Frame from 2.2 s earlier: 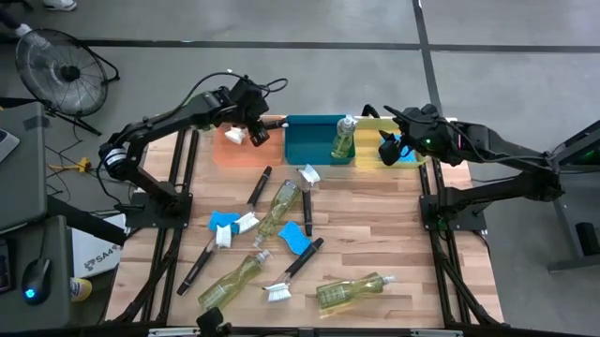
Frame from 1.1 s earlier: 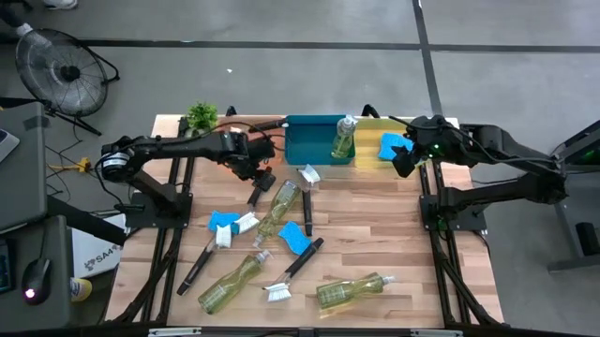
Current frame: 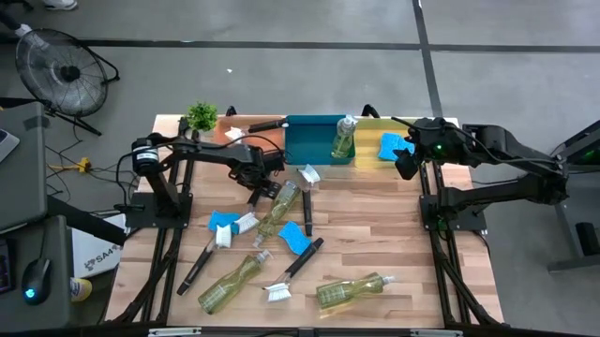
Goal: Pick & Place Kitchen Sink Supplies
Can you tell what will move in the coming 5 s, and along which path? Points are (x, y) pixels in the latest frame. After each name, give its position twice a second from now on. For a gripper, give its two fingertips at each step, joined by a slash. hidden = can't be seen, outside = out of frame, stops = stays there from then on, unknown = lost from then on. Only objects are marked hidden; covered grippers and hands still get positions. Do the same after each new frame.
black dish brush with white bristles: (254, 200) (251, 201) (251, 191) (253, 167) (252, 145) (252, 128) (251, 131) (248, 134) stops
robot's left gripper: (253, 187)/(265, 192) (252, 192)/(257, 194) (257, 189)/(262, 192) (264, 145)/(267, 151) (261, 118)/(263, 124) (259, 124)/(261, 130) (260, 134)/(261, 140) (256, 132)/(258, 137) (260, 133)/(261, 139) stops

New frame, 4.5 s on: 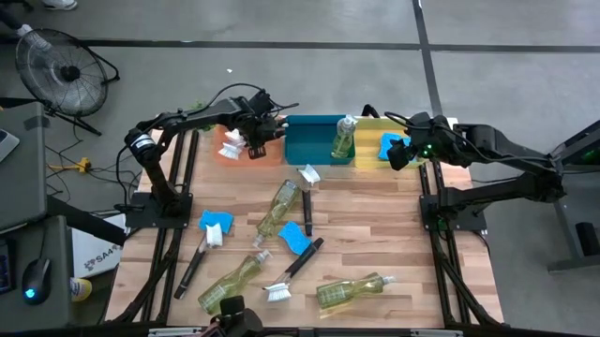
robot's left gripper: (261, 137)/(262, 143) (260, 136)/(261, 141) (261, 133)/(262, 139) (259, 131)/(261, 137) (258, 130)/(260, 136) (256, 130)/(259, 139) (254, 129)/(257, 138) (255, 124)/(258, 133) (257, 125)/(261, 133) (258, 130)/(263, 140) (254, 143)/(259, 152)

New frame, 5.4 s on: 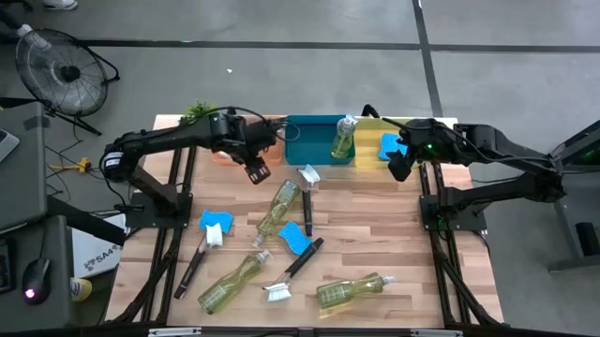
robot's left gripper: (252, 155)/(259, 164) (255, 166)/(262, 176) (256, 175)/(264, 184) (250, 199)/(258, 207) (228, 226)/(238, 232) (207, 244)/(222, 252) (191, 258)/(208, 263) (198, 264)/(215, 269) (199, 262)/(215, 267) (200, 267)/(217, 273) (191, 256)/(207, 262)
robot's right gripper: (386, 154)/(396, 143) (386, 156)/(395, 144) (390, 160)/(399, 149) (386, 172)/(394, 161) (389, 173)/(395, 161) (389, 174)/(395, 162) (397, 177)/(402, 165) (404, 176)/(409, 165) stops

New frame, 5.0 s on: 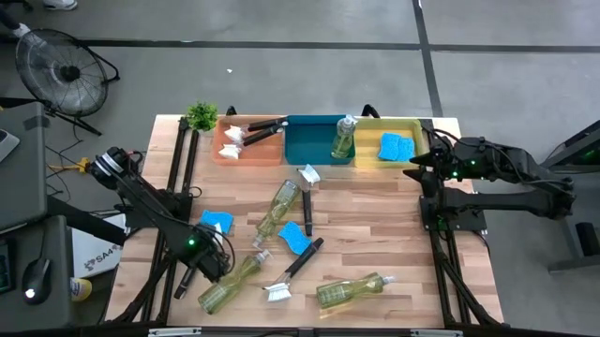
black dish brush with white bristles: (199, 260) (199, 260) (200, 261) (200, 263) (213, 247) (233, 203) (250, 139) (256, 116) (258, 121) (255, 127) (254, 128)
robot's left gripper: (191, 256)/(207, 262) (194, 256)/(210, 262) (195, 258)/(207, 262) (197, 261)/(202, 263) (206, 259)/(211, 261) (237, 201)/(241, 205) (252, 124)/(255, 129) (257, 109)/(259, 113) (263, 114)/(265, 118) (252, 130)/(254, 134) (252, 128)/(254, 133)
robot's right gripper: (402, 172)/(408, 161) (397, 171)/(403, 160) (395, 171)/(402, 161) (395, 171)/(402, 160) (395, 172)/(402, 160) (393, 168)/(399, 157) (393, 152)/(402, 142) (400, 134)/(411, 127) (404, 129)/(415, 123) stops

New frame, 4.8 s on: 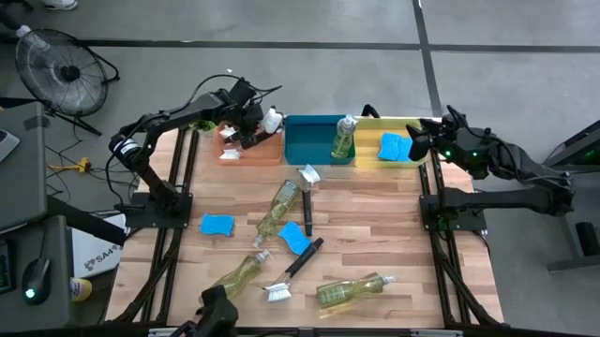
robot's left gripper: (253, 126)/(255, 130) (252, 129)/(253, 134) (250, 127)/(253, 135) (245, 128)/(249, 138) (252, 128)/(258, 137) (278, 153)/(285, 161) (289, 166)/(299, 172) (283, 184)/(292, 190) (270, 201)/(284, 209) (264, 206)/(281, 216) (264, 211)/(281, 221)
robot's right gripper: (405, 126)/(418, 120) (398, 129)/(411, 123) (399, 127)/(412, 122) (398, 129)/(410, 124) (396, 132)/(407, 126) (390, 143)/(401, 134) (391, 152)/(401, 143) (395, 164)/(404, 154) (397, 167)/(406, 157) stops

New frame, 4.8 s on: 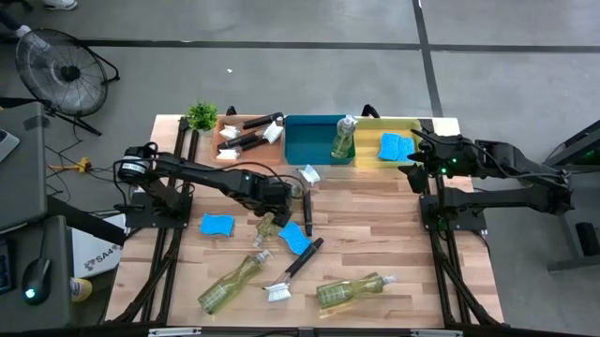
green dish soap bottle: (277, 211) (274, 213) (271, 215) (268, 217) (267, 208) (276, 180) (291, 140) (290, 125) (304, 108) (308, 106) (305, 112)
robot's left gripper: (263, 209)/(281, 219) (261, 214)/(278, 224) (260, 221)/(270, 228) (253, 224)/(262, 232) (248, 212)/(255, 222) (265, 191)/(273, 201) (271, 149)/(279, 157) (277, 131)/(283, 140) (293, 107)/(296, 117) (301, 105)/(304, 115) (297, 102)/(300, 113)
robot's right gripper: (398, 168)/(406, 158) (398, 169)/(406, 159) (398, 169)/(407, 159) (398, 169)/(407, 159) (392, 177)/(397, 164) (383, 181)/(383, 165) (383, 176)/(386, 162) (390, 167)/(397, 156) (392, 160)/(400, 150) (392, 157)/(401, 149) (389, 152)/(397, 143)

